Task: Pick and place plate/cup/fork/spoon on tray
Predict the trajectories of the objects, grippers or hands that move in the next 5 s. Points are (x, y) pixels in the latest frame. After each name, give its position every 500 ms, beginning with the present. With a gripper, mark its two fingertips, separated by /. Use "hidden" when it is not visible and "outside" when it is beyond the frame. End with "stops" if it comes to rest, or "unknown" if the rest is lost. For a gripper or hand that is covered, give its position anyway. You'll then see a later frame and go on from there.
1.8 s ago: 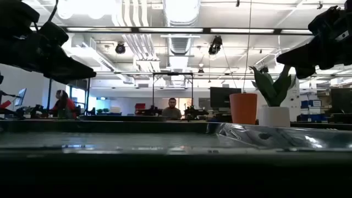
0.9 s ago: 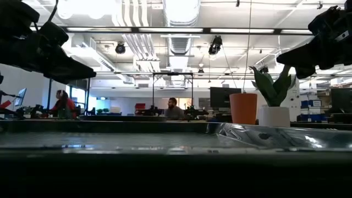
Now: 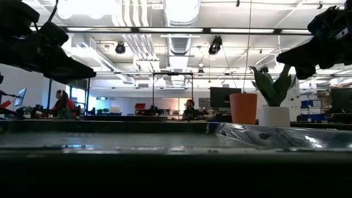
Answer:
robot's left gripper: (92, 79)/(90, 76) (92, 79)/(90, 76) (92, 79)/(90, 76) (97, 61)/(95, 57) (98, 51)/(97, 44) (99, 51)/(98, 43) (105, 52)/(106, 46) (112, 42)/(114, 38) (103, 27)/(104, 21) (95, 20)/(97, 14) (94, 20)/(96, 13)
robot's right gripper: (277, 79)/(276, 80) (276, 26)/(274, 28) outside outside outside outside outside outside (245, 0)/(248, 7) (237, 8)/(240, 12) (233, 14)/(237, 18)

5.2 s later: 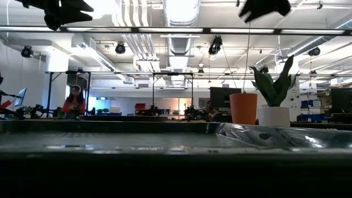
orange cup: (244, 109) (244, 109) (244, 109) (244, 109) (244, 108) (247, 107) (250, 107) (252, 108) (243, 98) (231, 85) (218, 75)
robot's right gripper: (242, 29)/(247, 33) (238, 64)/(244, 67) (242, 85)/(246, 86) (236, 94)/(240, 94) (236, 100)/(240, 100) (237, 107)/(240, 107) (235, 103)/(238, 104) (242, 94)/(245, 96) (251, 109)/(253, 109) (250, 116)/(250, 116) (213, 73)/(213, 73)

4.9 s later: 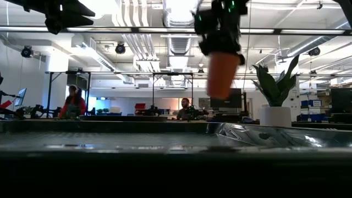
orange cup: (222, 75) (203, 73) (185, 72) (184, 82) (182, 93) (181, 101) stops
robot's right gripper: (221, 84)/(221, 84) (194, 54)/(194, 54) (189, 94)/(189, 94) (184, 100)/(184, 100) (189, 111)/(189, 111) (184, 109)/(185, 110) (189, 60)/(191, 64) (256, 30)/(260, 35) outside outside outside

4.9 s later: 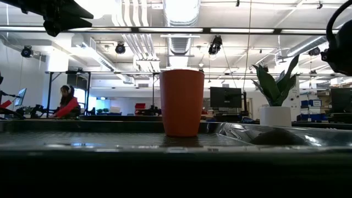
fork with wooden handle: (338, 131) (334, 116) (329, 101) (311, 70) (276, 59) (236, 111) (223, 137) (225, 138) (227, 138) (228, 139) (231, 141)
robot's left gripper: (93, 27)/(95, 20) (93, 27)/(95, 20) (92, 26)/(94, 20) (93, 26)/(94, 20) (92, 26)/(94, 19) (90, 22)/(92, 16) (88, 24)/(89, 18) (87, 23)/(88, 18) stops
robot's right gripper: outside outside outside (296, 57)/(299, 59) (223, 97)/(226, 99) (167, 138)/(170, 141) (195, 150)/(199, 152) (173, 140)/(176, 141) (179, 145)/(182, 147) (199, 154)/(203, 156) (202, 156)/(215, 161)

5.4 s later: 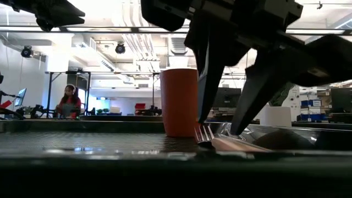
orange cup: (183, 102) (183, 102) (183, 102) (183, 102) (183, 102) (182, 102) (176, 100) (148, 88) (89, 72) (37, 82) (23, 97)
robot's left gripper: (86, 23)/(87, 18) (94, 35)/(92, 29) (121, 37)/(116, 29) (154, 44)/(152, 36) (173, 68)/(173, 62) (169, 73)/(169, 66) (172, 93)/(174, 88) (166, 87)/(166, 87) (98, 61)/(98, 61) (38, 83)/(38, 83) (33, 91)/(33, 91)
robot's right gripper: (199, 141)/(223, 151) (175, 26)/(191, 36) outside outside outside outside outside outside outside outside outside

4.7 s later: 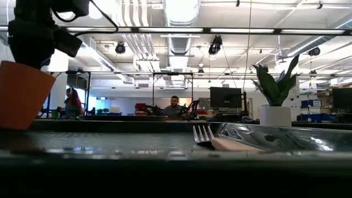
orange cup: (21, 95) (25, 98) (29, 100) (32, 101) (35, 101) stops
robot's left gripper: (31, 89)/(31, 89) (37, 92)/(37, 92) (45, 92)/(45, 92) (50, 84)/(50, 81) (98, 71)/(99, 70) (109, 103)/(112, 103) (115, 102)/(119, 102) (106, 115)/(110, 115) (103, 124)/(106, 124) (109, 109)/(112, 109) (106, 118)/(111, 118)

